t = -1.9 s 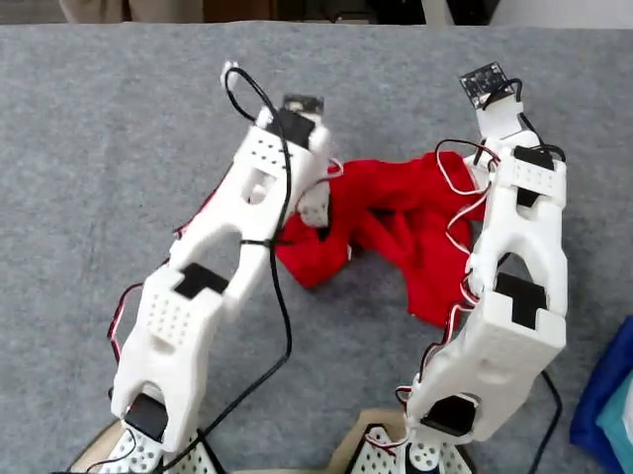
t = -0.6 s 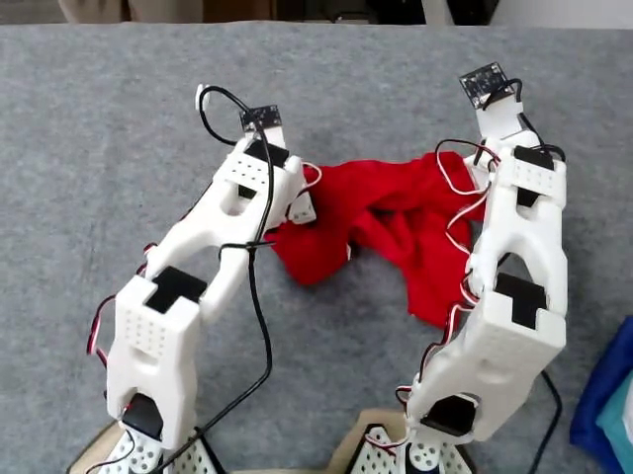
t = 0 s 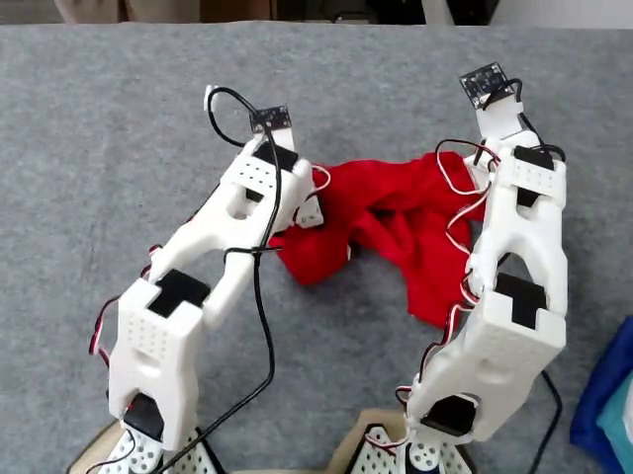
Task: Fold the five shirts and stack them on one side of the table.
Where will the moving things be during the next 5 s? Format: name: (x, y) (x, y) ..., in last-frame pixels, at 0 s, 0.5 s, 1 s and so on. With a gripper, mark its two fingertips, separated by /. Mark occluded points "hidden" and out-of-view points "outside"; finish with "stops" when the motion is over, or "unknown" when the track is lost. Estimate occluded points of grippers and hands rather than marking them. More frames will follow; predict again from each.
red shirt: (394, 227) (394, 227) (391, 226) (380, 222) (359, 212) (341, 202) (340, 212) (319, 229) (312, 219) (316, 221) (344, 230)
left gripper: (307, 229)/(277, 221) (295, 233)/(285, 230) (278, 216)/(269, 213) (261, 172)/(252, 171) (237, 125)/(226, 126) (193, 103)/(180, 104) (130, 134)/(116, 136) (59, 179)/(44, 181) (33, 188)/(18, 191) (37, 189)/(20, 191) (51, 186)/(36, 188)
right gripper: (482, 196)/(493, 193) (482, 196)/(493, 193) (482, 196)/(493, 193) (470, 184)/(481, 181) (474, 154)/(487, 149) (515, 103)/(537, 98) (556, 89)/(589, 81) (565, 108)/(604, 98) (587, 74)/(626, 72) (617, 54)/(631, 56) (589, 59)/(601, 58)

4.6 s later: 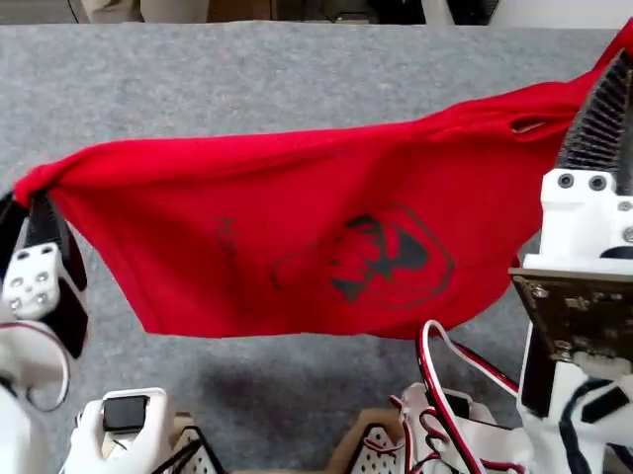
red shirt: (316, 222) (351, 232) (386, 242) (420, 252) (408, 258) stops
left gripper: (39, 189)/(22, 191) (55, 185)/(40, 188) (71, 181)/(57, 185) (87, 178)/(75, 182) (223, 239)/(195, 232) (323, 265)/(286, 254) (359, 246)/(323, 242) (379, 241)/(344, 239) (401, 247)/(368, 247) (402, 245)/(377, 247) (401, 244)/(387, 246)
right gripper: (623, 51)/(631, 53) (580, 61)/(593, 59) (537, 70)/(555, 65) (494, 79)/(516, 71) (454, 90)/(470, 84) (447, 115)/(460, 111) (476, 144)/(488, 141) (479, 148)/(491, 144) stops

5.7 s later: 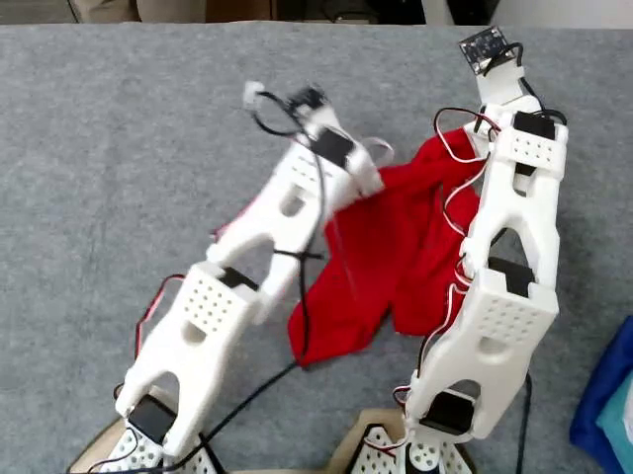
red shirt: (398, 250) (341, 220) (312, 226) (301, 257) (291, 276) (284, 249) (278, 223) (268, 219) (258, 222) (247, 225) (254, 239)
left gripper: (356, 196)/(346, 199) (257, 112)/(246, 116) (183, 127)/(171, 133) (127, 207)/(112, 217) (77, 267)/(61, 281) (55, 251)/(40, 266) (34, 234)/(18, 250) (47, 216)/(33, 230) (68, 198)/(56, 209) (90, 180)/(79, 188) (97, 214)/(87, 218)
right gripper: (482, 150)/(494, 146) (440, 103)/(453, 97) (444, 102)/(464, 95) (477, 133)/(510, 122) (504, 146)/(545, 132) (500, 84)/(542, 72) (497, 22)/(539, 12) (455, 38)/(488, 29) (402, 73)/(425, 65) (350, 109)/(362, 101) (362, 144)/(374, 137)

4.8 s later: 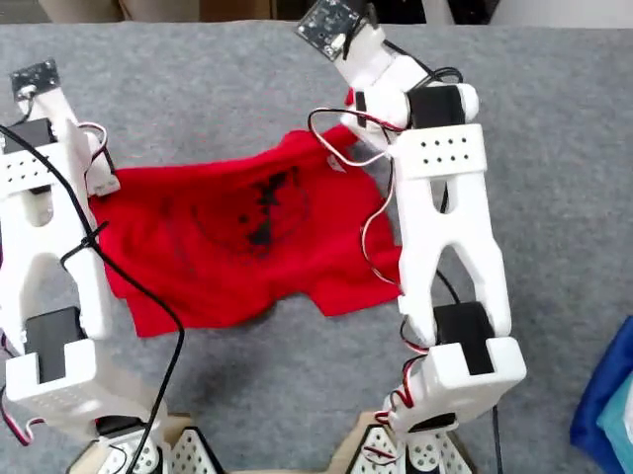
red shirt: (252, 234) (257, 247) (261, 252) (265, 257) (265, 258) (266, 259) (268, 260) (269, 260) (267, 256) stops
left gripper: (97, 196)/(87, 201) (98, 241)/(87, 243) (94, 266)/(83, 267) (107, 284)/(96, 283) (122, 272)/(87, 275) (142, 266)/(109, 268) (163, 262)/(141, 264) (175, 259)/(161, 260) (147, 253)/(134, 255) (133, 254)/(120, 256) (143, 291)/(131, 291)
right gripper: (357, 122)/(369, 116) (370, 176)/(381, 169) (386, 210)/(396, 204) (394, 251)/(405, 246) (397, 257)/(426, 244) (381, 237)/(413, 223) (361, 212)/(391, 200) (347, 189)/(377, 178) (363, 174)/(392, 163) (379, 154)/(407, 142) (396, 186)/(422, 169)

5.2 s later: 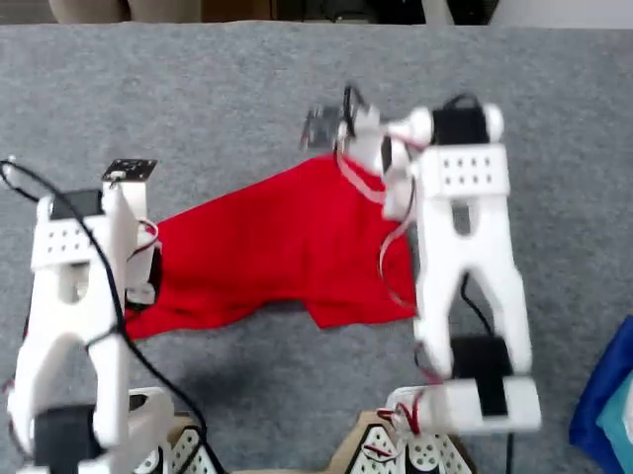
red shirt: (265, 253) (265, 253) (265, 253) (260, 249) (252, 244) (242, 241) (239, 239) (239, 239) (239, 239) (239, 239) (230, 244)
left gripper: (140, 309)/(129, 308) (104, 318)/(84, 320) (79, 334)/(57, 338) (80, 335)/(58, 339) (81, 337)/(59, 341) (81, 337)/(59, 341) (81, 337)/(59, 341) (87, 327)/(63, 335) (116, 288)/(81, 312) (139, 276)/(100, 304) (119, 297)/(96, 314)
right gripper: (403, 219)/(426, 199) (387, 320)/(399, 292) (376, 316)/(383, 292) (367, 290)/(371, 279) (358, 256)/(362, 245) (331, 198)/(335, 187) (322, 180)/(330, 164) (342, 162)/(358, 136) (432, 158)/(454, 136) (473, 180)/(497, 162) (473, 181)/(497, 163)

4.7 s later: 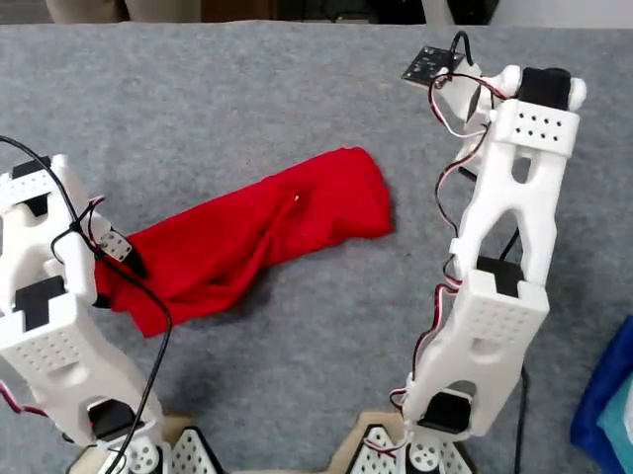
red shirt: (239, 239) (224, 248) (158, 264) (183, 257) (208, 251) (233, 244) (233, 244) (229, 247) stops
left gripper: (145, 277)/(106, 306) (102, 310)/(89, 320) (8, 286)/(0, 294) (111, 246)/(91, 255) (215, 205)/(182, 215) (318, 165)/(273, 176) (201, 182)/(148, 188) (190, 246)/(150, 255) (171, 250)/(134, 257) (152, 259)/(121, 264) (135, 277)/(122, 278)
right gripper: (473, 180)/(497, 162) (473, 182)/(497, 164) (475, 184)/(498, 166) (484, 181)/(509, 166) (493, 179)/(520, 165) (502, 177)/(530, 165) stops

